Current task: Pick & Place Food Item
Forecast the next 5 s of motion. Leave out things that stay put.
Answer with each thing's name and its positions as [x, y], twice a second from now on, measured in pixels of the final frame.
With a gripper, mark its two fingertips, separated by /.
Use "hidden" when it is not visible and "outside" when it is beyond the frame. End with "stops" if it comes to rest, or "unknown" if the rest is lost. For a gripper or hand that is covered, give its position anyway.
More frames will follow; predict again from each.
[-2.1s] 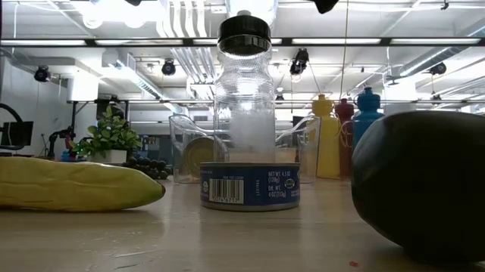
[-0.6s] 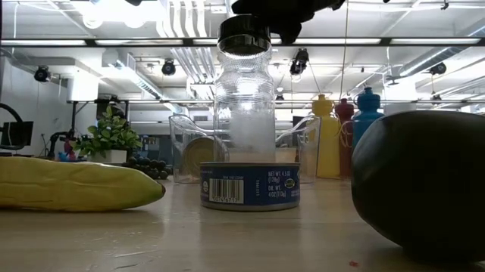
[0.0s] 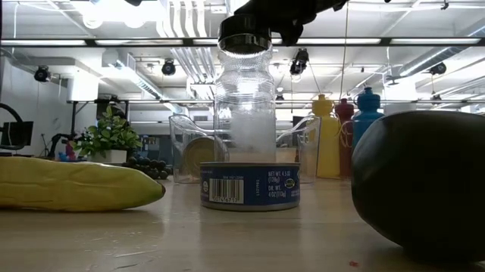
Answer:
clear bottle with black cap: [245, 106] [245, 106] [251, 73] [289, 47] [325, 51] [341, 66] [341, 88] [342, 107] [345, 119] [347, 125] [348, 125]
robot's right gripper: [236, 19]/[236, 25] [236, 20]/[236, 25] outside outside outside [337, 12]/[341, 13] [330, 31]/[334, 32] [331, 50]/[335, 51] [336, 68]/[341, 68] stops

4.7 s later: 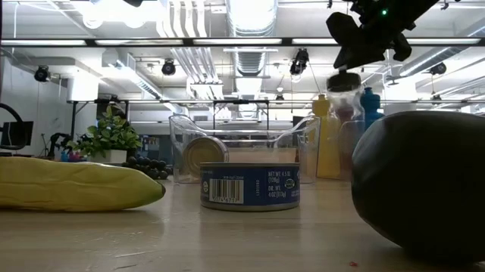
robot's right gripper: [334, 67]/[342, 68] [332, 66]/[344, 68] [330, 66]/[345, 69] [325, 55]/[342, 59] [317, 42]/[329, 48] [317, 24]/[321, 29] [294, 21]/[294, 21] [300, 16]/[300, 16] outside outside outside

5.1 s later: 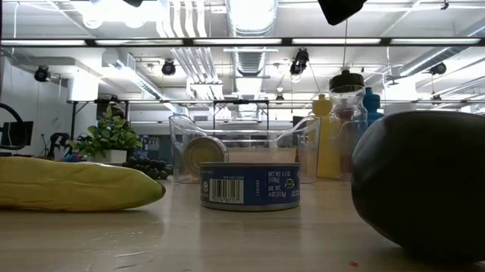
robot's right gripper: outside outside outside outside outside outside/[372, 3] outside outside outside/[354, 0] outside/[347, 72] outside/[332, 128]

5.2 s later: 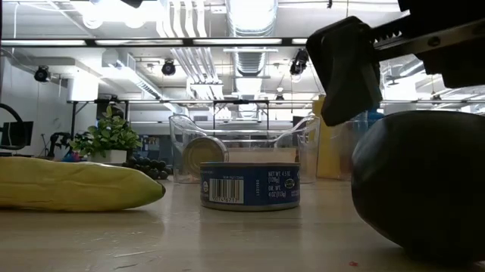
dark avocado: [435, 185] [435, 185] [435, 185] [435, 185] [435, 185] [436, 183] [428, 174] [419, 166] [411, 158] [400, 153] [390, 147]
robot's right gripper: outside/[329, 120] outside/[332, 118] outside/[319, 166] outside/[306, 173] outside/[322, 179] outside/[346, 183] outside/[343, 183] outside/[338, 179] [447, 168]/[318, 162] [411, 166]/[304, 158] [401, 150]/[299, 150]

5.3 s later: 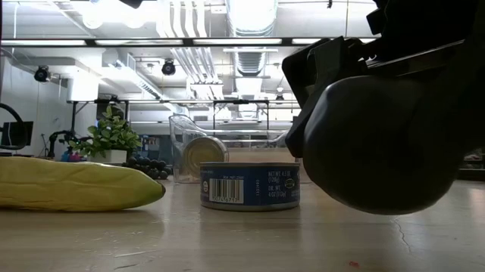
dark avocado: [383, 144] [383, 144] [356, 116] [333, 93] [325, 91] [329, 90] [331, 91] [322, 89] [302, 50] [303, 35] [312, 0]
robot's right gripper: [396, 150]/[298, 149] [394, 149]/[297, 149] [372, 115]/[284, 125] [326, 81]/[260, 100] [311, 78]/[256, 102] [320, 79]/[257, 100] [321, 79]/[259, 102] [302, 77]/[255, 98] [275, 15]/[233, 57] outside/[236, 38] outside

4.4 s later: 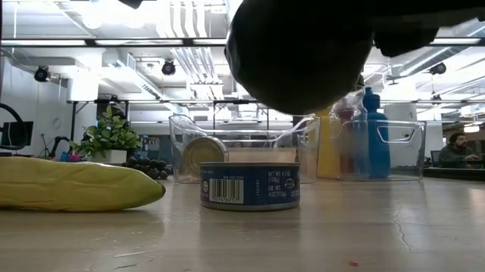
dark avocado: [300, 44] [312, 0] hidden hidden hidden hidden [249, 61] [260, 70] [258, 86] [257, 103] [259, 125]
robot's right gripper: [278, 13]/[235, 55] outside outside outside outside [216, 13]/[228, 26] [234, 57]/[246, 64] [248, 69]/[259, 73] [250, 79]/[261, 83] [245, 99]/[256, 102] [247, 127]/[258, 127]

